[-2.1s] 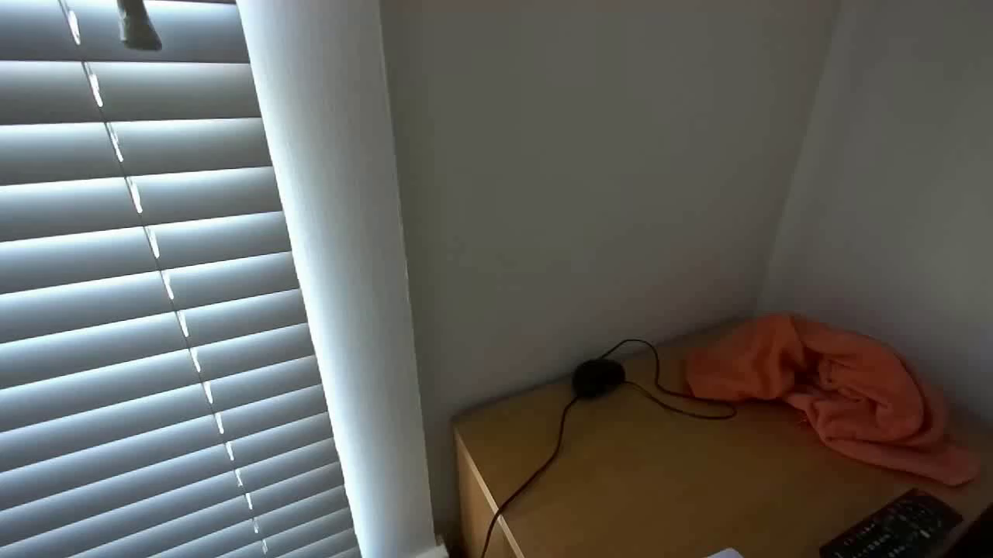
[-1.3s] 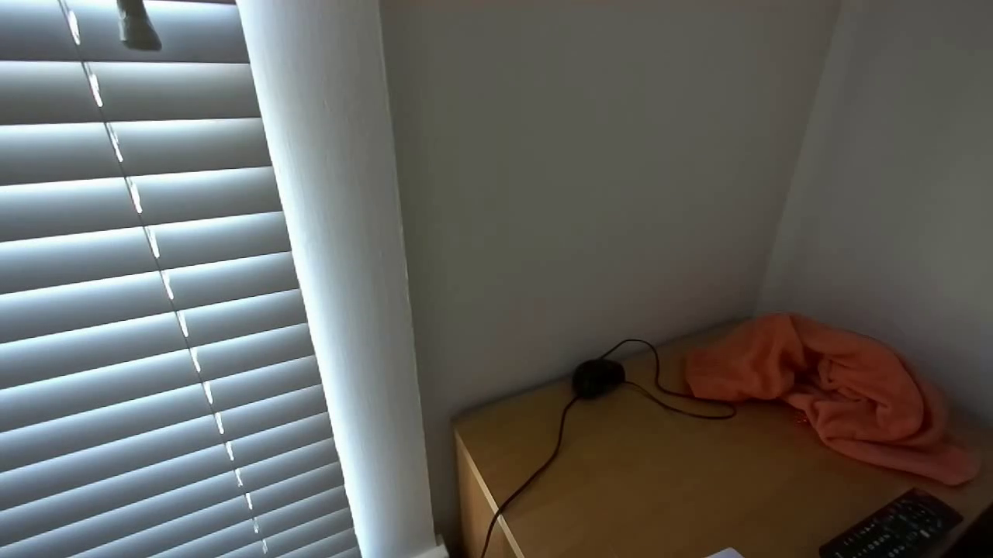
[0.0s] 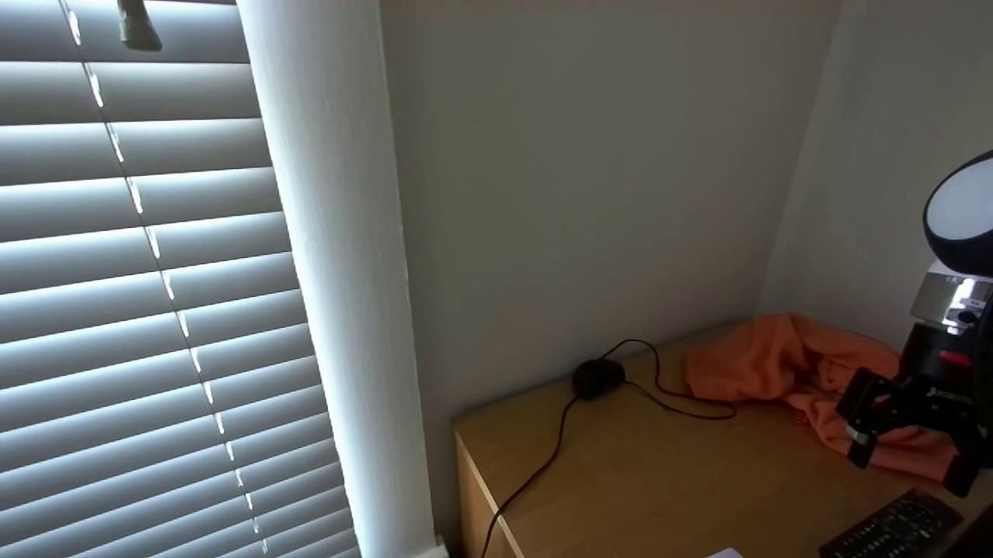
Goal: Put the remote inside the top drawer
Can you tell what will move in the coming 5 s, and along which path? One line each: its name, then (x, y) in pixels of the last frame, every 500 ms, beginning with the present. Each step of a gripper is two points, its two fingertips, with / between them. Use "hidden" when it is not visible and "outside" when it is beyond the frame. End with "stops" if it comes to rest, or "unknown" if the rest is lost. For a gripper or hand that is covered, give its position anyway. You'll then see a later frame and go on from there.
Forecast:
gripper: (948, 489)/(860, 464) (964, 556)/(864, 522) outside/(839, 516) (930, 556)/(836, 514) (922, 543)/(831, 501) (918, 537)/(831, 492) (937, 549)/(845, 498) outside/(853, 514) (914, 545)/(860, 514) (938, 556)/(848, 505) (915, 556)/(861, 525)

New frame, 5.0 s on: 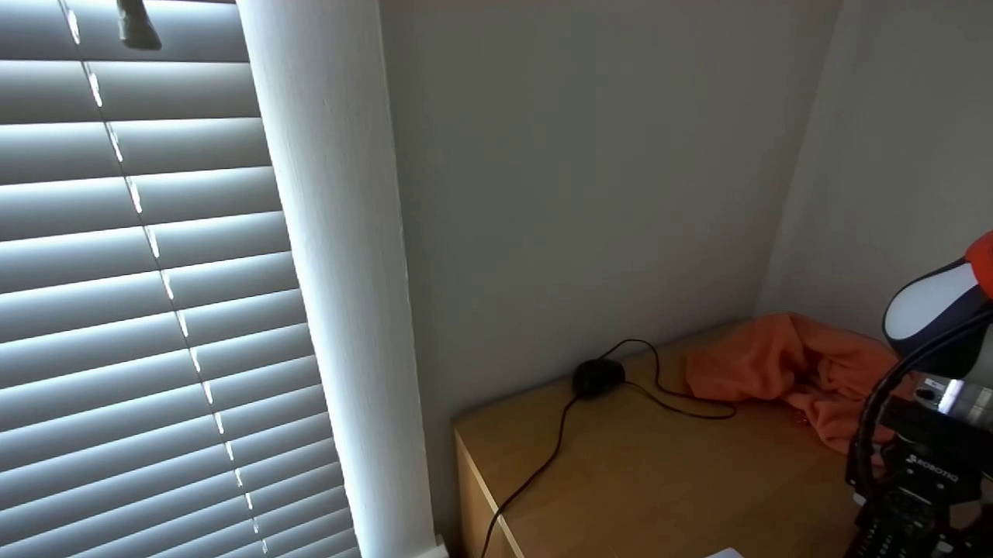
black remote control: (895, 530) (891, 527) (878, 505) (894, 522) (917, 540) (934, 552) hidden hidden hidden hidden hidden
gripper: (915, 556)/(861, 525) (911, 554)/(858, 522) (897, 524)/(847, 493) (930, 555)/(876, 517) outside/(879, 520) outside outside outside outside outside outside

